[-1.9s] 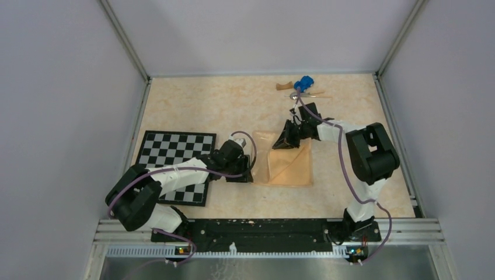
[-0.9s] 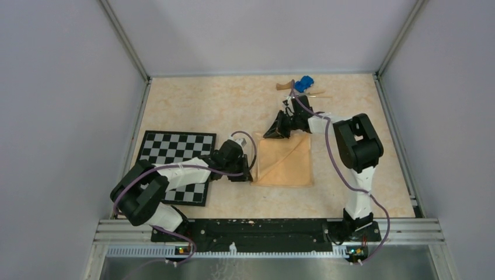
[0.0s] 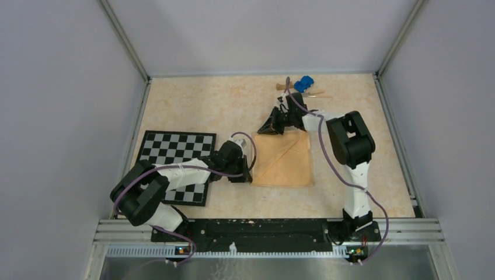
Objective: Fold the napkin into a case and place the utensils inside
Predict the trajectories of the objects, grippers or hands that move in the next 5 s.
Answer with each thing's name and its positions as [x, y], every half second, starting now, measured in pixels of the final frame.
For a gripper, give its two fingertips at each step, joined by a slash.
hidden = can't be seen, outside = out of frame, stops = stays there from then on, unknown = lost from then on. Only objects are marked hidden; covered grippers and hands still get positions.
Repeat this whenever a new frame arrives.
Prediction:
robot's left gripper: [250, 181]/[252, 181] [245, 182]/[249, 182] [261, 167]/[265, 167] [261, 168]/[264, 168] [258, 177]/[260, 177] [258, 177]/[262, 176] [247, 138]/[256, 137] [249, 138]/[256, 137] [251, 139]/[256, 139] [253, 142]/[254, 141] [253, 144]/[254, 144]
robot's right gripper: [257, 133]/[257, 133] [257, 135]/[258, 136] [257, 125]/[265, 129] [270, 148]/[276, 152] [278, 148]/[283, 152] [287, 129]/[293, 133] [297, 131]/[301, 134] [299, 135]/[303, 137] [298, 136]/[301, 138] [298, 136]/[299, 137] [294, 133]/[302, 138]

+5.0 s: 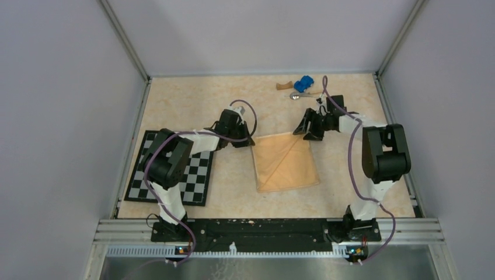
robot's left gripper: [254, 144]/[254, 144] [254, 145]/[254, 145] [254, 145]/[254, 145] [254, 145]/[254, 145] [254, 145]/[254, 145] [253, 147]/[255, 147] [233, 136]/[240, 135] [229, 149]/[236, 149] [226, 150]/[233, 150] [222, 152]/[230, 152] [224, 163]/[234, 160]
robot's right gripper: [294, 134]/[302, 138] [262, 169]/[270, 170] [251, 177]/[256, 178] [254, 182]/[259, 183] [253, 189]/[259, 190] [262, 185]/[270, 183] [261, 182]/[265, 180] [265, 185]/[269, 183] [264, 187]/[269, 185] [263, 187]/[268, 185] [268, 184]/[268, 184]

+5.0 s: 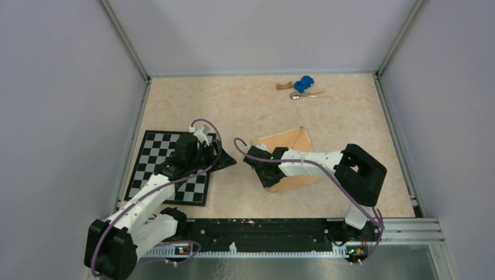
peach cloth napkin: [288, 161] [288, 161] [288, 159] [259, 156] [240, 161] [256, 167] [264, 167] stops
robot's left gripper: [225, 165]/[235, 161] [247, 171]/[255, 161] [260, 158]/[262, 155] [239, 148]/[239, 148] [244, 139]/[244, 139] [281, 149]/[281, 149] [288, 130]/[303, 137] [277, 177]/[289, 180] [290, 192]/[296, 194] [296, 193]/[297, 193] [290, 185]/[296, 187]
robot's right gripper: [269, 184]/[269, 184] [269, 182]/[269, 182] [270, 180]/[270, 180] [246, 181]/[246, 181] [242, 177]/[243, 177] [285, 178]/[285, 178] [294, 185]/[299, 187] [297, 179]/[301, 181] [297, 193]/[298, 193] [297, 191]/[297, 191] [298, 189]/[304, 192]

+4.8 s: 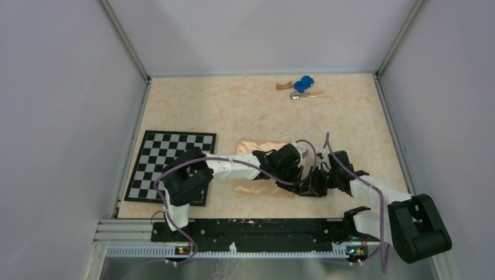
peach cloth napkin: [265, 169] [265, 169] [266, 169] [266, 169] [267, 169] [267, 169] [270, 165] [272, 162] [280, 162] stops
robot's left gripper: [296, 192]/[299, 193] [264, 168]/[275, 171] [251, 163]/[262, 165] [249, 154]/[260, 153] [247, 148]/[256, 147] [245, 147]/[254, 146] [246, 143]/[255, 142] [242, 143]/[251, 142] [238, 138]/[251, 137] [208, 134]/[225, 132] [202, 144]/[219, 142]
robot's right gripper: [297, 192]/[300, 194] [294, 191]/[302, 194] [298, 191]/[298, 191] [297, 190]/[304, 192] [296, 193]/[300, 194] [298, 195]/[298, 195] [302, 188]/[302, 188] [305, 185]/[305, 185] [316, 172]/[324, 175] [262, 192]/[277, 184] [260, 195]/[270, 189]

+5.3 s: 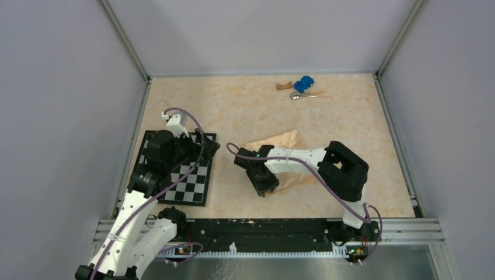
peach cloth napkin: [282, 162] [281, 162] [280, 162] [280, 162] [273, 164] [267, 166] [267, 167] [272, 168] stops
robot's left gripper: [201, 145]/[218, 144] [203, 153]/[220, 149] [237, 167]/[249, 155] [248, 155]/[255, 146] [241, 149]/[241, 149] [234, 148]/[234, 148] [238, 153]/[238, 153] [249, 148]/[249, 148] [243, 148]/[243, 148] [246, 146]/[246, 146] [253, 148]/[253, 148]
robot's right gripper: [264, 195]/[271, 191] [268, 191]/[268, 191] [268, 187]/[268, 187] [268, 184]/[268, 184] [264, 189]/[264, 189] [260, 197]/[260, 197] [269, 196]/[270, 196] [274, 194]/[274, 194] [269, 198]/[269, 198] [267, 197]/[267, 197] [274, 198]/[275, 198]

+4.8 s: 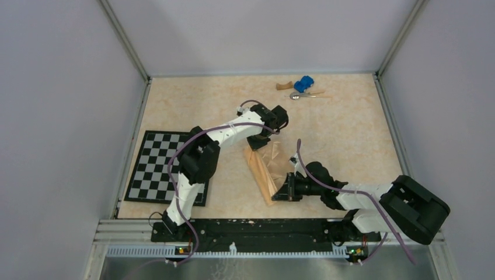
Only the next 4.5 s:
robot's left gripper: [253, 148]/[253, 148] [254, 148]/[254, 148] [256, 146]/[256, 146] [250, 146]/[269, 139] [258, 143]/[258, 143] [263, 145]/[263, 145] [260, 142]/[260, 142] [257, 140]/[264, 136] [257, 143]/[258, 143] [255, 147]/[255, 147]
robot's right gripper: [272, 198]/[272, 198] [275, 193]/[285, 190] [275, 186]/[282, 184] [282, 181]/[282, 181] [266, 183]/[269, 182] [263, 194]/[264, 194] [260, 192]/[263, 191] [253, 176]/[256, 176] stops

